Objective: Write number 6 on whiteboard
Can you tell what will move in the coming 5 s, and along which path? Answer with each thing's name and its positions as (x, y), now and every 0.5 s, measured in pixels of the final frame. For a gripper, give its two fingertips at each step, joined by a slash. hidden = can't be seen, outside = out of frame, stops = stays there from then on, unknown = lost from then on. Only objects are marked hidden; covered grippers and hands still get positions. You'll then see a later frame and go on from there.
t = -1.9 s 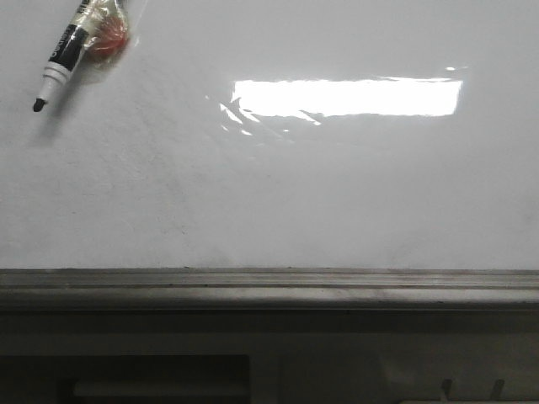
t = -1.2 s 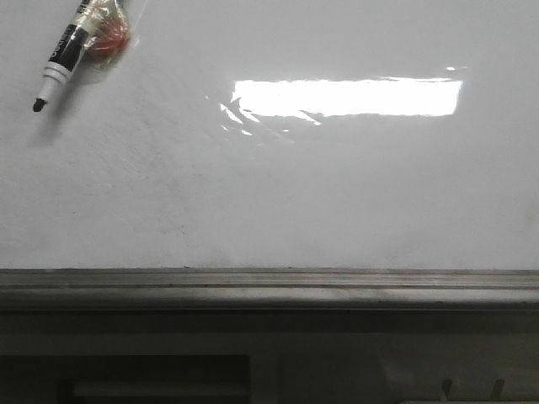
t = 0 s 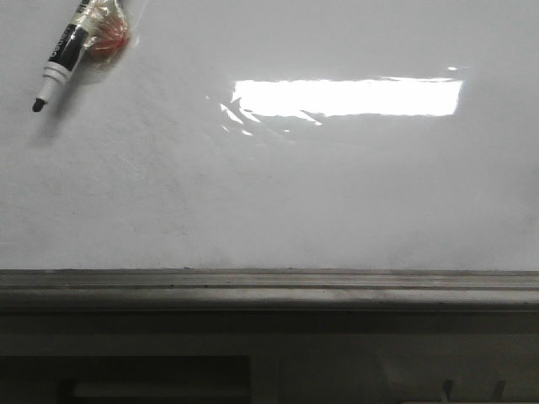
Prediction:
black and white marker with taped red magnet: (86, 37) (86, 37) (86, 37) (90, 41) (113, 62) (146, 77) (153, 79) (149, 74) (224, 14) (238, 13) (270, 28)
left gripper: outside outside (58, 23)/(10, 56) (92, 52)/(69, 64) (100, 96)/(84, 92) (125, 123)/(108, 112) (131, 125)/(114, 114) (143, 128)/(119, 80) outside outside outside
right gripper: outside outside outside outside (454, 46)/(418, 4) (300, 30)/(292, 4) (190, 36)/(216, 52) (168, 36)/(201, 61) outside (263, 0)/(280, 11) (295, 5)/(316, 16)

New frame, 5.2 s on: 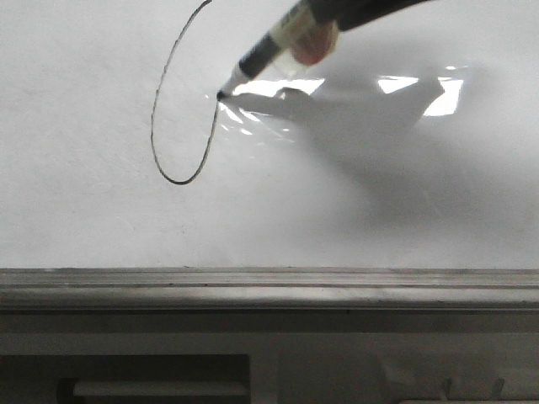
black and white marker with taped red magnet: (292, 34) (238, 51) (252, 16) (262, 36) (261, 42) (245, 34) (226, 24) (166, 18) (45, 17) (32, 36) (30, 35)
left gripper: outside outside outside (235, 79)/(211, 72) (234, 78)/(216, 72) (229, 73)/(210, 61) (223, 67)/(201, 48) (176, 57)/(153, 41) (68, 42)/(47, 43) (56, 66)/(35, 66) (76, 53)/(34, 49)
right gripper: (316, 8)/(340, 20) (252, 25)/(281, 38) outside (304, 2)/(325, 15) (302, 2)/(323, 14) outside outside outside (471, 31)/(440, 3) (471, 37)/(439, 7) (471, 38)/(439, 8)

